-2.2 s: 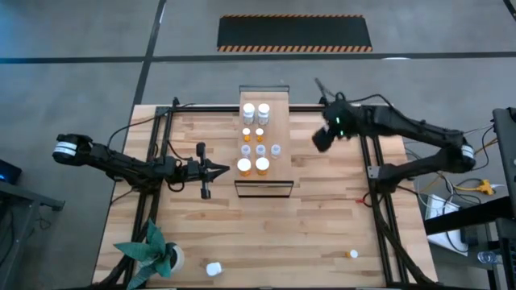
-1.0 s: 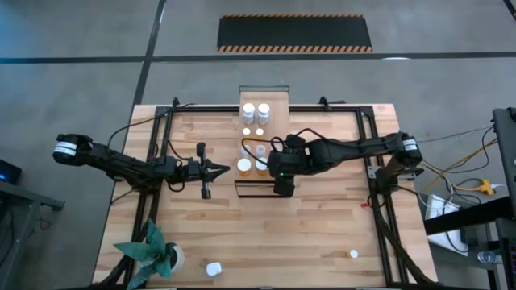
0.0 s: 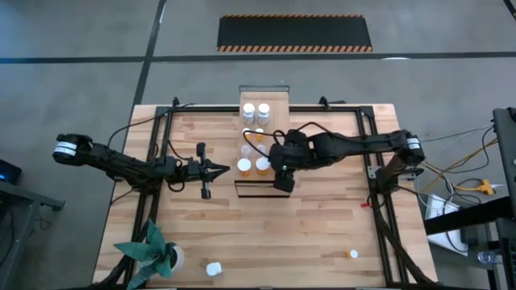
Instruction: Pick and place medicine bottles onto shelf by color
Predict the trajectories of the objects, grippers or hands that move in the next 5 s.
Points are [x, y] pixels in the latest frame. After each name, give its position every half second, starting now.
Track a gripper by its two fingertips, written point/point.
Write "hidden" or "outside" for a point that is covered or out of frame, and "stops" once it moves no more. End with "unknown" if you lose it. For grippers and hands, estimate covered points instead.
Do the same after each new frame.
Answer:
small amber bottle with white cap: [352, 254] [352, 254] hidden hidden hidden hidden hidden hidden [277, 145] [276, 127] hidden
robot's right gripper: [275, 168]/[279, 154] [306, 200]/[308, 192] [346, 243]/[348, 239] [350, 255]/[359, 246] [350, 260]/[359, 251] [351, 260]/[356, 255] [351, 261]/[355, 257] [309, 221]/[310, 215] [279, 147]/[280, 141] [279, 133]/[280, 127] [276, 133]/[278, 128]

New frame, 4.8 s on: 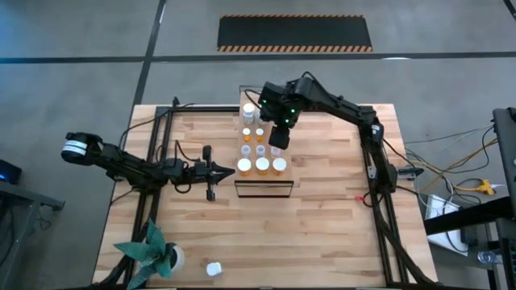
robot's left gripper: [235, 171]/[235, 171] [235, 171]/[235, 171] [235, 171]/[235, 171] [235, 171]/[235, 171] [235, 171]/[235, 171] [235, 171]/[235, 171] [235, 171]/[235, 171] [235, 171]/[235, 171] [235, 174]/[235, 174] [242, 190]/[242, 190] [234, 211]/[234, 211]
robot's right gripper: [277, 134]/[278, 129] [276, 132]/[277, 127] [275, 134]/[277, 129] [275, 137]/[277, 131] [274, 135]/[276, 127] [281, 132]/[282, 127] [282, 135]/[282, 135] [280, 134]/[280, 134] [287, 136]/[287, 136] [305, 147]/[305, 147] [311, 160]/[311, 160]

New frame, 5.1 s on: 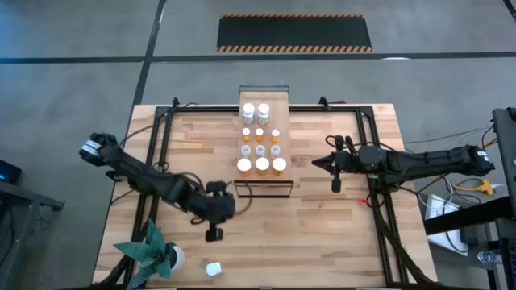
white medicine bottle: [214, 269] [214, 269] hidden hidden hidden hidden hidden hidden hidden [258, 227] [258, 227]
robot's left gripper: [232, 217]/[232, 217] [218, 252]/[220, 261] [210, 269]/[216, 285] [209, 261]/[214, 278] [212, 263]/[215, 278] [214, 264]/[216, 273] [235, 241]/[240, 248] [261, 218]/[267, 223] [254, 224]/[261, 228] [253, 221]/[263, 228] [254, 227]/[256, 236]

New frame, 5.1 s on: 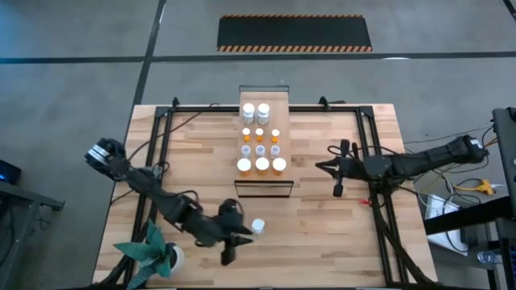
white medicine bottle: [258, 227] [258, 227] [258, 227] [258, 227] [261, 219] [275, 181] [288, 142] [294, 118] [287, 117] [280, 116] [277, 116]
robot's left gripper: [253, 234]/[253, 240] [231, 223]/[231, 224] [227, 217]/[227, 217] [227, 216]/[227, 216] [228, 216]/[227, 217] [227, 216]/[227, 217] [225, 208]/[225, 209] [232, 185]/[232, 186] [233, 173]/[234, 173] stops
robot's right gripper: [315, 164]/[315, 164] [318, 198]/[318, 198] [295, 235]/[298, 228] [261, 239]/[267, 224] [253, 229]/[258, 217] [250, 230]/[252, 220] [292, 160]/[292, 148] [296, 111]/[294, 102] [281, 111]/[280, 103] [277, 116]/[276, 108] [277, 115]/[276, 105]

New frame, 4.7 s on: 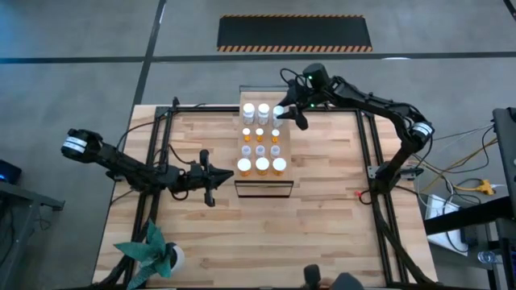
robot's left gripper: [233, 172]/[233, 173] [233, 172]/[233, 173] [228, 161]/[228, 162] [224, 141]/[224, 141] [218, 141]/[218, 141] [212, 143]/[212, 144] [209, 144]/[209, 145] [201, 141]/[201, 142] stops
robot's right gripper: [277, 115]/[276, 107] [277, 115]/[276, 104] [288, 107]/[288, 95] [299, 118]/[299, 118] [320, 128]/[320, 128] [324, 144]/[324, 144] [328, 148]/[328, 148] stops

